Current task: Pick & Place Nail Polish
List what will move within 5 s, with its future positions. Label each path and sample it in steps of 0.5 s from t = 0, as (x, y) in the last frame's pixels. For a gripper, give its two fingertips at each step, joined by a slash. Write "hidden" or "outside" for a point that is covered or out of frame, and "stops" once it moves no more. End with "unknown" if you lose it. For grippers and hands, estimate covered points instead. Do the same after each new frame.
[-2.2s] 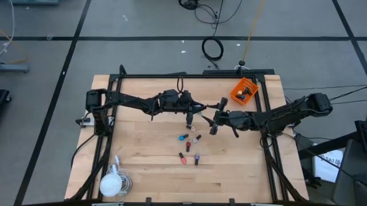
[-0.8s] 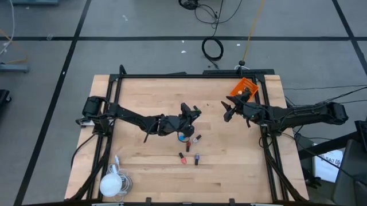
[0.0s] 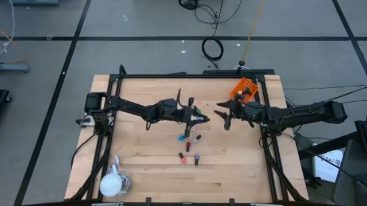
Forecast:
lavender nail polish bottle: (197, 118) (200, 108) hidden hidden hidden hidden hidden hidden (215, 113) (228, 102) hidden
robot's left gripper: (208, 118)/(208, 120) (206, 108)/(207, 110) (206, 109)/(207, 110) (210, 112)/(210, 113) (218, 116)/(218, 117) (217, 113)/(217, 114) (218, 115)/(217, 117) (217, 111)/(216, 116) (215, 97)/(214, 101) (212, 93)/(212, 97) (214, 104)/(214, 109)
robot's right gripper: (214, 110)/(216, 104) (209, 115)/(211, 109) (206, 113)/(208, 106) (205, 116)/(207, 109) (203, 116)/(206, 108) (204, 114)/(206, 109) (205, 112)/(207, 108) (205, 112)/(207, 108) (206, 114)/(207, 110) (217, 102)/(219, 99) (235, 93)/(238, 92)

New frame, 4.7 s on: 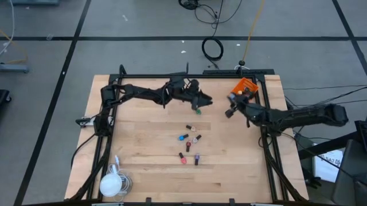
lavender nail polish bottle: (233, 98) hidden hidden hidden hidden (245, 94) stops
pale pink nail polish bottle: (197, 139) (197, 139) (197, 139) (197, 139) (197, 139) (197, 139) (197, 139) (196, 139) (198, 139) (203, 131) (208, 116)
robot's left gripper: (213, 99)/(213, 103) (215, 104)/(215, 110) (215, 105)/(216, 111) (211, 109)/(212, 116) (210, 110)/(210, 117) (203, 94)/(204, 102) (188, 84)/(191, 92) (188, 83)/(191, 92) (187, 85)/(191, 94) (189, 90)/(193, 98) (195, 95)/(199, 102)
robot's right gripper: (228, 95)/(231, 93) (237, 92)/(240, 91) (235, 92)/(243, 89) (225, 97)/(230, 91) (218, 119)/(218, 110) (202, 135)/(201, 126) (199, 141)/(197, 133) (199, 140)/(197, 135) (199, 140)/(198, 138) (206, 130)/(206, 128) (211, 116)/(212, 114)

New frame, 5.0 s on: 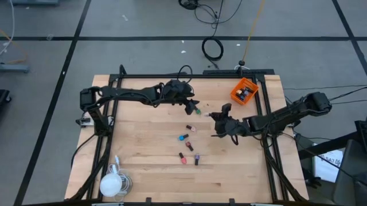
pale pink nail polish bottle: (209, 114) (210, 112) (208, 112) (207, 110) (205, 108) (205, 107) (206, 107) (213, 104) (232, 96) (243, 90) (242, 91)
robot's left gripper: (195, 95)/(199, 102) (202, 100)/(205, 105) (205, 105)/(208, 111) (206, 106)/(209, 112) (207, 107)/(209, 113) (207, 106)/(209, 113) (206, 104)/(209, 110) (205, 100)/(208, 107) stops
robot's right gripper: (212, 115)/(212, 114) (213, 112)/(213, 111) (209, 113)/(210, 111) (208, 110)/(209, 109) (208, 108)/(209, 107) (208, 108)/(209, 107) (211, 108)/(212, 106) (215, 104)/(216, 103) (233, 98)/(235, 96) (241, 93)/(243, 93) (243, 93)/(245, 93)

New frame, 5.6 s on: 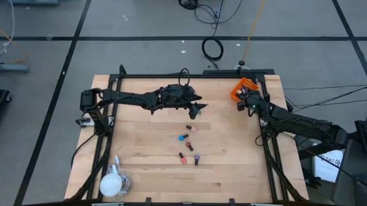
green nail polish bottle: (197, 110) (197, 110) (197, 110) (197, 110) (197, 110) (198, 111) (200, 115) (202, 120) stops
robot's left gripper: (203, 98)/(207, 105) (203, 98)/(207, 105) (204, 96)/(207, 104) (197, 99)/(200, 107) (196, 103)/(200, 109) (192, 101)/(197, 107) (196, 107)/(199, 114) (200, 108)/(202, 116) (201, 101)/(204, 109) stops
robot's right gripper: (245, 95)/(248, 94) (240, 93)/(246, 91) (220, 108)/(222, 103) (215, 115)/(216, 110) (214, 115)/(216, 110) (214, 115)/(216, 110) (214, 115)/(216, 110) (213, 119)/(215, 114) (204, 123)/(205, 118) (201, 124)/(203, 119) (201, 121)/(203, 116)

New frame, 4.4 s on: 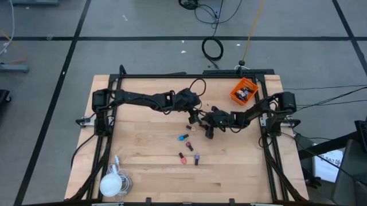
green nail polish bottle: (202, 121) (202, 121) (202, 121) (202, 121) (202, 120) (202, 119) (203, 118) (205, 116) (206, 113) stops
robot's left gripper: (200, 102)/(203, 110) (200, 102)/(203, 110) (200, 102)/(203, 110) (201, 102)/(203, 110) (201, 102)/(204, 111) (201, 102)/(204, 110) (201, 102)/(204, 110) (201, 103)/(205, 110) (206, 108)/(209, 114) (209, 110)/(212, 116) (210, 111)/(213, 118)
robot's right gripper: (201, 125)/(202, 119) (201, 122)/(203, 117) (200, 120)/(202, 115) (199, 122)/(201, 117) (199, 121)/(200, 116) (199, 122)/(200, 118) (200, 121)/(201, 119) (210, 116)/(210, 115) (209, 114)/(209, 112) stops

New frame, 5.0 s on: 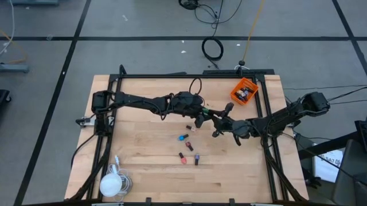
robot's left gripper: (210, 111)/(213, 118) (210, 112)/(213, 117) (211, 112)/(211, 114) (211, 111)/(211, 112) (210, 112)/(210, 114) (205, 121)/(205, 123) (202, 124)/(201, 126) (200, 124)/(200, 126) (200, 123)/(200, 125) (202, 120)/(202, 127) (206, 106)/(207, 120)
robot's right gripper: (208, 112)/(209, 110) (208, 112)/(209, 110) (208, 112)/(209, 110) (207, 114)/(209, 110) (207, 116)/(210, 110) (204, 122)/(205, 116) (199, 125)/(200, 119) (195, 126)/(196, 120) (195, 126)/(195, 125) (195, 127)/(195, 125) (201, 119)/(201, 118)

